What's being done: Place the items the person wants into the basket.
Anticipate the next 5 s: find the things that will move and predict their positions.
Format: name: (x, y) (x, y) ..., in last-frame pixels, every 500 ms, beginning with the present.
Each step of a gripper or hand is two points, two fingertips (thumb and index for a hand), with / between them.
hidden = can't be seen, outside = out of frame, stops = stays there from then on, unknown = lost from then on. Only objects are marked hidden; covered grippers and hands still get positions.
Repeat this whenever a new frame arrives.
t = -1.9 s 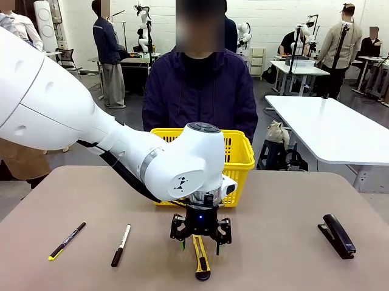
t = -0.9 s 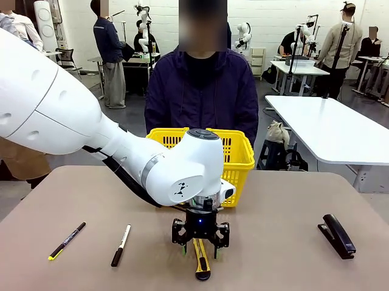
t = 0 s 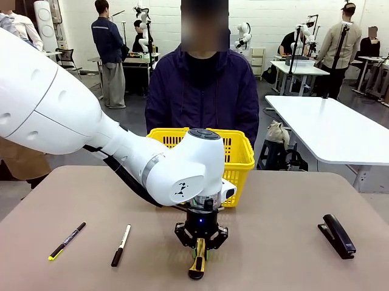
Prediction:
yellow utility knife: (199, 255) (196, 233) (200, 190) (202, 172) (202, 172) (180, 150) (173, 144) (182, 142) (182, 143) (186, 147) (189, 158)
robot's left gripper: (204, 257)/(195, 256) (199, 248)/(190, 245) (207, 179)/(197, 177) (209, 173)/(199, 170) (209, 173)/(199, 170) (186, 155)/(178, 153) (176, 147)/(171, 144) (185, 145)/(179, 142) (184, 146)/(179, 143) (189, 151)/(184, 147) (193, 161)/(189, 158)

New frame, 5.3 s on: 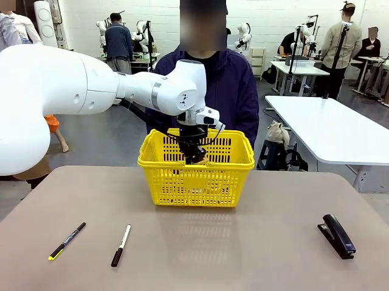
yellow utility knife: (190, 166) (191, 166) (191, 187) stops
robot's left gripper: (192, 169)/(188, 166) (195, 170)/(186, 163) (196, 171)/(185, 161) (197, 170)/(184, 158) (199, 157)/(184, 146) (187, 134)/(168, 119) (160, 144)/(138, 128) (155, 148)/(133, 134) (157, 147)/(135, 133) (157, 147)/(135, 133) (83, 102)/(83, 100)

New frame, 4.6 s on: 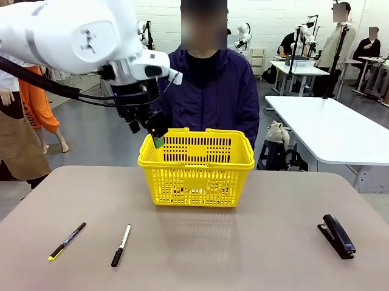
person's hand: outside outside outside outside outside outside (128, 130)/(122, 136) (113, 162)/(102, 174) (103, 182)/(88, 198) stops
robot's left gripper: (156, 144)/(136, 132) (51, 96)/(58, 95) outside outside/(4, 101) outside/(0, 100) outside outside/(0, 103) outside outside (30, 138)/(16, 120) (52, 191)/(36, 177)

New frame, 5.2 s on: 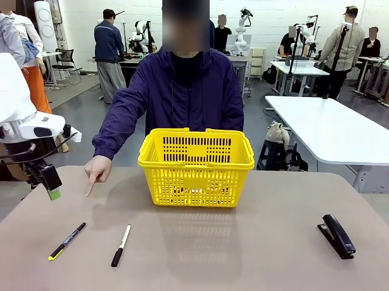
person's hand: (102, 181)/(86, 196) (108, 179)/(92, 193) (112, 176)/(96, 190) (113, 174)/(97, 188) stops
robot's left gripper: (52, 198)/(36, 185) (53, 200)/(36, 187) (54, 202)/(37, 189) (69, 226)/(51, 212) (84, 233)/(64, 220) (84, 237)/(64, 225) (82, 233)/(61, 222) (81, 235)/(59, 225) (76, 238)/(65, 232) (75, 238)/(67, 233) (72, 237)/(70, 235)

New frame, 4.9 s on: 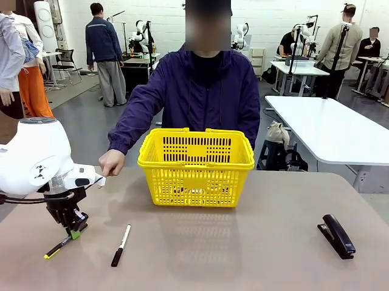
black and yellow highlighter: (66, 241) (65, 242) (58, 209) (55, 176) (55, 176) (80, 169) (121, 158) (162, 147) (178, 143) stops
person's hand: (114, 175)/(99, 187) (115, 171)/(101, 184) (142, 156)/(137, 161) outside outside outside outside outside outside outside outside
robot's left gripper: (73, 237)/(69, 235) (71, 237)/(70, 236) (66, 205)/(64, 203) (65, 172)/(63, 170) (65, 172)/(63, 170) (71, 165)/(69, 163) (156, 122)/(155, 120) (183, 139)/(183, 137) (184, 145)/(184, 143) stops

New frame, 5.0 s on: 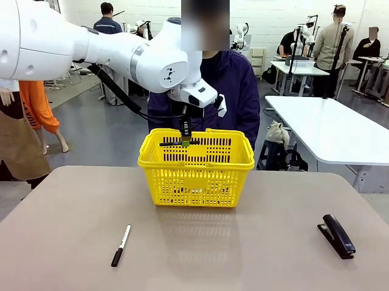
black and yellow highlighter: (179, 144) (179, 151) (181, 160) (181, 168) (179, 194) (179, 199) stops
robot's left gripper: (184, 145)/(184, 143) (184, 152)/(184, 150) (186, 163)/(186, 162) (186, 168)/(186, 161) (187, 168)/(186, 157) (187, 168)/(186, 154) (187, 160)/(187, 145) (163, 117)/(162, 98) (106, 129)/(101, 107) (90, 134)/(81, 114) (91, 134)/(82, 114)

